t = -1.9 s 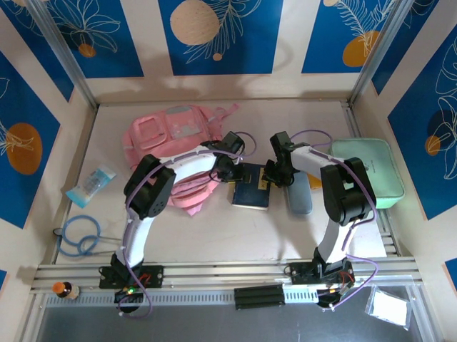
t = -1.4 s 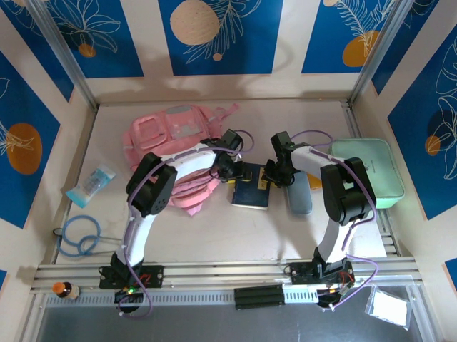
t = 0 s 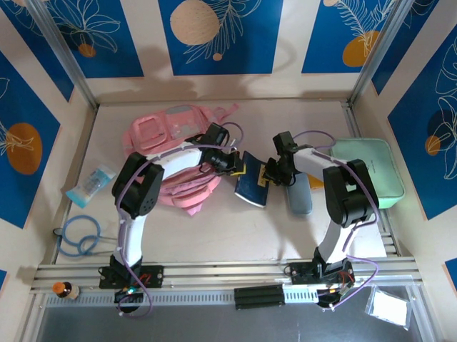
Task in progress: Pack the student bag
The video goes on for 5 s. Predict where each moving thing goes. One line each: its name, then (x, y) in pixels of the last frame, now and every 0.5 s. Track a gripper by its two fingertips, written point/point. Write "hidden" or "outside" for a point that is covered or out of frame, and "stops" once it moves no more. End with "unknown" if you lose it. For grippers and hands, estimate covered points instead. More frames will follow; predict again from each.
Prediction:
dark blue book: (253, 180) (233, 153) (217, 131) (226, 133) (228, 133) (238, 137) (247, 140) (253, 142) (255, 142) (256, 142) (246, 147)
pink backpack: (177, 154) (177, 154) (177, 154) (177, 154) (177, 154) (177, 154) (177, 154) (178, 154) (182, 154) (185, 155) (190, 155)
robot's left gripper: (243, 172)/(243, 172) (217, 135)/(217, 135) (208, 133)/(208, 133) (215, 135)/(215, 135) (216, 136)/(216, 136) (196, 146)/(208, 138) (175, 162)/(197, 166) (174, 167)/(190, 175) (183, 163)/(185, 165) (191, 152)/(191, 152) (195, 140)/(195, 140)
robot's right gripper: (267, 179)/(270, 181) (252, 149)/(262, 157) (234, 143)/(241, 159) (231, 142)/(234, 153) (234, 143)/(235, 145) (248, 145)/(249, 146) (256, 149)/(257, 150) (256, 151)/(257, 153) (255, 151)/(256, 152) (259, 150)/(259, 151) (264, 153)/(265, 154)

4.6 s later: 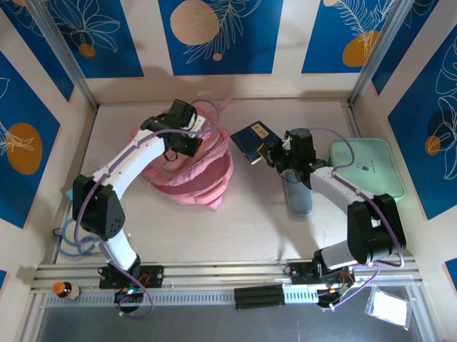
dark blue book: (256, 142) (243, 148) (231, 154) (218, 151) hidden hidden hidden hidden hidden hidden hidden
pink backpack: (186, 155) (191, 156) (197, 157) (198, 157) (199, 157) (200, 157) (200, 157) (200, 157) (203, 154) (207, 149) (211, 145)
robot's left gripper: (193, 148)/(193, 148) (196, 139)/(196, 139) (200, 131)/(200, 131) (202, 128)/(202, 128) (202, 127)/(202, 127) (210, 133)/(214, 133) (190, 148)/(205, 146) (151, 191)/(161, 181) (160, 182)/(162, 179) (165, 173)/(165, 173) (190, 168)/(190, 168)
robot's right gripper: (260, 150)/(261, 152) (260, 155)/(260, 156) (233, 159)/(234, 161) (216, 156)/(218, 157) (207, 152)/(213, 159) (246, 152)/(255, 164) (257, 150)/(272, 163) (251, 154)/(267, 166) (248, 157)/(262, 168) (240, 164)/(250, 171) (258, 143)/(271, 150)

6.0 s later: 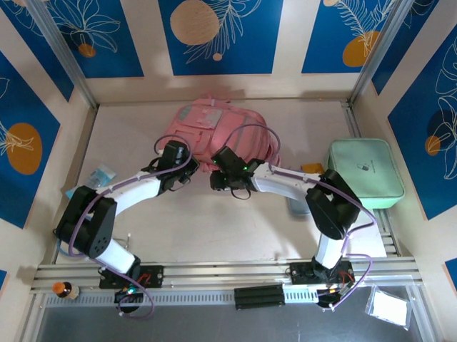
pink backpack: (218, 137) (218, 136) (219, 136) (219, 136) (219, 136) (217, 137) (209, 138) (203, 140) stops
robot's left gripper: (197, 164)/(197, 164) (197, 161)/(197, 161) (198, 160)/(198, 160) (199, 161)/(199, 161) (199, 160)/(199, 160) (192, 163)/(192, 163) (166, 170)/(173, 162) (173, 180)/(180, 169) (181, 180)/(185, 171) (185, 173)/(185, 172) (185, 173)/(185, 172)
robot's right gripper: (216, 182)/(224, 181) (214, 172)/(222, 171) (220, 169)/(224, 169) (238, 173)/(241, 173) (238, 172)/(240, 172) (250, 173)/(251, 173) (226, 179)/(226, 179) (201, 182)/(201, 182) (201, 183)/(201, 183) (211, 186)/(211, 186) (238, 173)/(238, 173)

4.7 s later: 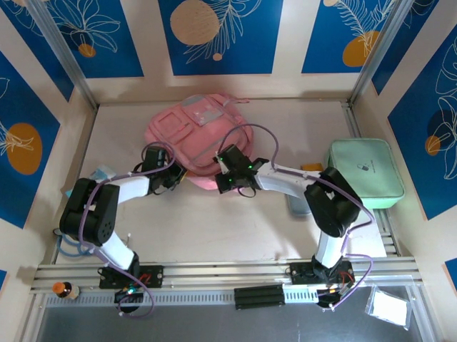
robot's left gripper: (184, 173)/(185, 172) (185, 173)/(185, 172) (177, 170)/(181, 166) (160, 172)/(168, 162) (164, 182)/(172, 173) (169, 183)/(175, 175) (171, 179)/(171, 179) (169, 178)/(170, 178) (159, 175)/(170, 171) (193, 167)/(207, 172) (206, 172)/(215, 178)
robot's right gripper: (222, 182)/(222, 182) (245, 169)/(245, 169) (232, 176)/(232, 176) (198, 187)/(198, 187) (194, 188)/(194, 188) (195, 189)/(195, 189) (213, 185)/(213, 185) (232, 177)/(232, 177) (236, 171)/(236, 171) (226, 176)/(226, 176) (228, 176)/(228, 176)

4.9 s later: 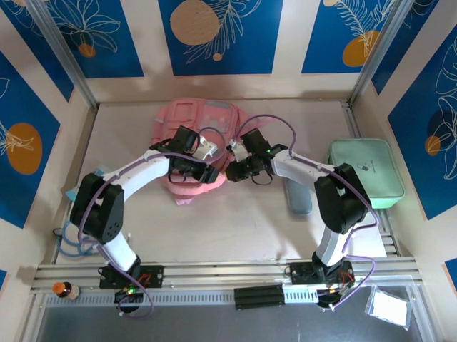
pink backpack: (196, 145) (196, 146) (196, 146) (196, 146) (199, 155) (201, 157) (201, 157) (201, 156) (201, 156) (200, 158) (199, 161)
robot's left gripper: (205, 171)/(215, 177) (210, 176)/(215, 180) (213, 179)/(213, 179) (212, 181)/(212, 181) (219, 189)/(219, 189) (209, 166)/(221, 178) (207, 164)/(216, 178) (210, 169)/(213, 174) (210, 164)/(210, 164) (207, 170)/(207, 170) (206, 170)/(206, 170)
robot's right gripper: (228, 176)/(228, 176) (228, 177)/(228, 177) (232, 176)/(232, 176) (241, 158)/(243, 158) (248, 153)/(254, 153) (252, 147)/(266, 150) (250, 147)/(266, 151) (252, 145)/(268, 149) (247, 145)/(260, 151) (230, 135)/(240, 141) (224, 139)/(233, 147)

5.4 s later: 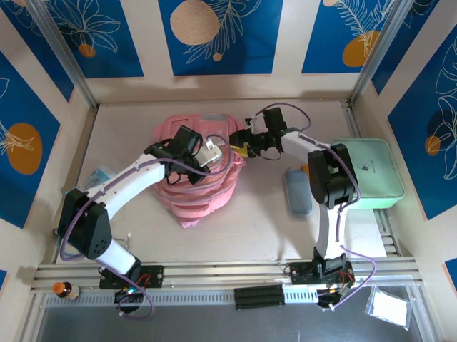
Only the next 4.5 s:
robot's left gripper: (205, 171)/(205, 171) (205, 171)/(205, 171) (205, 171)/(205, 171) (205, 171)/(205, 171) (206, 171)/(206, 171) (211, 166)/(211, 166) (218, 160)/(218, 160) (216, 160)/(216, 160) (216, 160)/(216, 160) (205, 158)/(215, 163)
robot's right gripper: (226, 145)/(234, 151) (228, 149)/(234, 152) (229, 154)/(233, 156) (231, 155)/(233, 156) (232, 165)/(233, 165) (229, 176)/(230, 176) (229, 176)/(233, 178) (237, 151)/(242, 157) (231, 155)/(235, 161) (227, 157)/(228, 158)

